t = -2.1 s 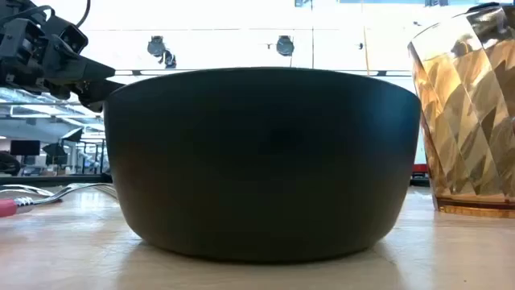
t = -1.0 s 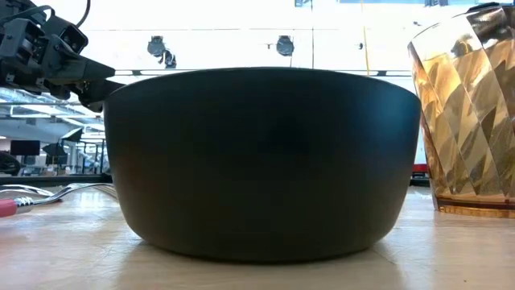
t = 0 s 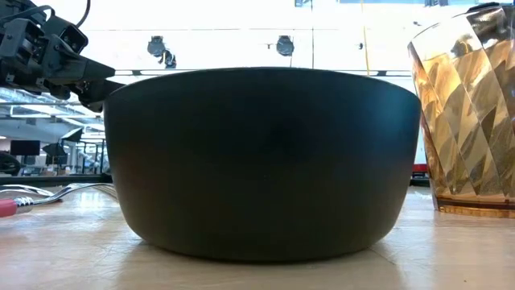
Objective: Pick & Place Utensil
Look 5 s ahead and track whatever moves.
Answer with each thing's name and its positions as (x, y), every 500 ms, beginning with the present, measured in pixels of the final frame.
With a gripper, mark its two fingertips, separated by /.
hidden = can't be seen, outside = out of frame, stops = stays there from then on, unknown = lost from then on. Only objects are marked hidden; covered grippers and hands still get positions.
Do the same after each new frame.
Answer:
robot's left gripper: (132, 91)/(114, 75) (132, 91)/(114, 75) (132, 91)/(114, 76) (134, 74)/(116, 51) (132, 75)/(113, 48) (137, 87)/(127, 66) (137, 95)/(132, 75) (135, 68)/(122, 48) (150, 50)/(139, 35) (183, 61)/(167, 35) (210, 103)/(200, 84)
robot's right gripper: outside outside outside outside outside (426, 1)/(415, 11) (409, 23)/(399, 31) (393, 8)/(384, 17) (426, 42)/(419, 48) (461, 86)/(453, 92) (471, 122)/(464, 125)

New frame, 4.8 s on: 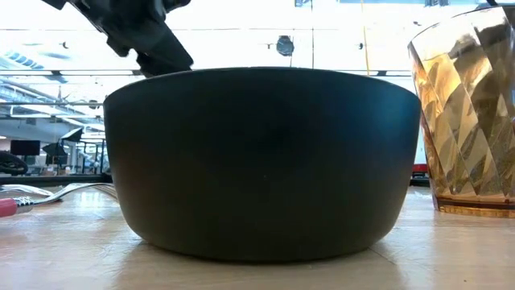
black bowl: (262, 164) (262, 164) (262, 164) (247, 164) (218, 154) (197, 136) (199, 114) (206, 120) (215, 143) (224, 167) (224, 167)
robot's left gripper: (199, 86)/(189, 68) (221, 120)/(212, 100) (217, 143)/(209, 127) (224, 168)/(216, 154) (218, 171)/(217, 168) (228, 165)/(228, 165) (230, 112)/(230, 111) (216, 125)/(216, 125) (218, 165)/(218, 164) (218, 169)/(218, 169) (212, 153)/(215, 151)
robot's right gripper: (473, 121)/(466, 125) (462, 117)/(456, 120) (438, 87)/(432, 91) (416, 52)/(411, 57) (412, 34)/(407, 39) stops

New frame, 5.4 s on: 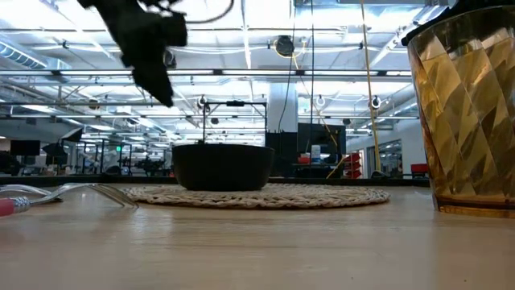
pink-handled fork: (53, 199) (53, 199) (53, 199) (53, 199) (53, 199) (57, 200) (57, 215) (56, 230) (68, 228) (91, 222) (142, 158)
robot's left gripper: (170, 107)/(170, 98) (85, 96)/(68, 81) (78, 76)/(12, 54) (67, 140)/outside (55, 175)/outside (76, 199)/outside (61, 206)/(44, 210) (81, 192)/(29, 195) (89, 228)/(35, 236) (76, 234)/(57, 236) (121, 207)/(108, 208)

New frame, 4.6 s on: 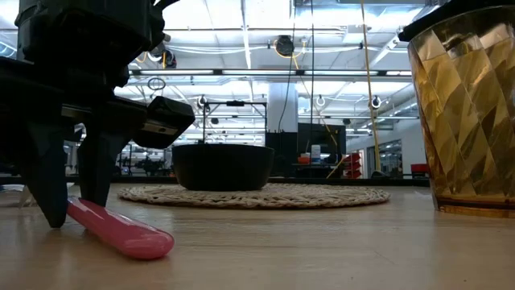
pink-handled fork: (97, 220) (154, 142) (211, 65) (247, 24) (252, 48) (223, 83) (225, 102) (221, 76) (182, 73) (170, 93) (224, 87)
robot's left gripper: (83, 230)/(60, 233) (131, 196)/(116, 197) (221, 68)/(214, 66) (261, 28)/(259, 26) (260, 50)/(259, 48) (226, 75)/(226, 73) (231, 101)/(231, 99) (229, 71)/(228, 68) (202, 43)/(196, 37) (184, 88)/(178, 83) (232, 83)/(232, 80)
robot's right gripper: (410, 31)/(405, 36) (410, 31)/(406, 36) (410, 33)/(406, 37) (411, 32)/(406, 37) (412, 31)/(406, 36) (412, 31)/(406, 36) (409, 18)/(404, 23) stops

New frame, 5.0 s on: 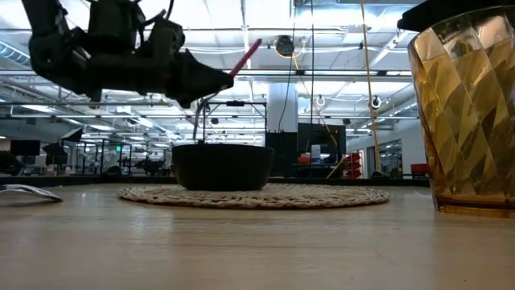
pink-handled fork: (224, 87) (224, 131) (224, 138) (235, 155) (244, 155) stops
robot's left gripper: (232, 83)/(232, 80) (231, 124)/(232, 121) (228, 131)/(230, 128) (228, 134)/(230, 130) (227, 135)/(230, 131) (224, 87)/(221, 80) (140, 93)/(130, 86) (70, 98)/(54, 90) outside (7, 151)/outside outside

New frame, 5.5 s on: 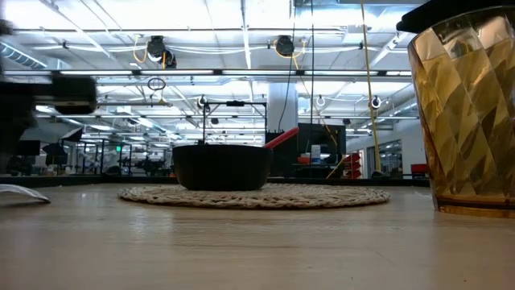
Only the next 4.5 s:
yellow-handled spoon: (10, 195) (23, 204) (28, 207) (31, 208) (47, 206) (65, 189) (77, 178) (112, 148) (165, 72) (204, 50)
robot's left gripper: outside (23, 201)/(3, 203) (69, 187)/outside (65, 228)/(4, 238) (41, 236)/(23, 239) (92, 196)/(78, 197) (107, 179)/(94, 179) (145, 156)/(135, 155) (193, 42)/(188, 39) (230, 32)/(230, 31)

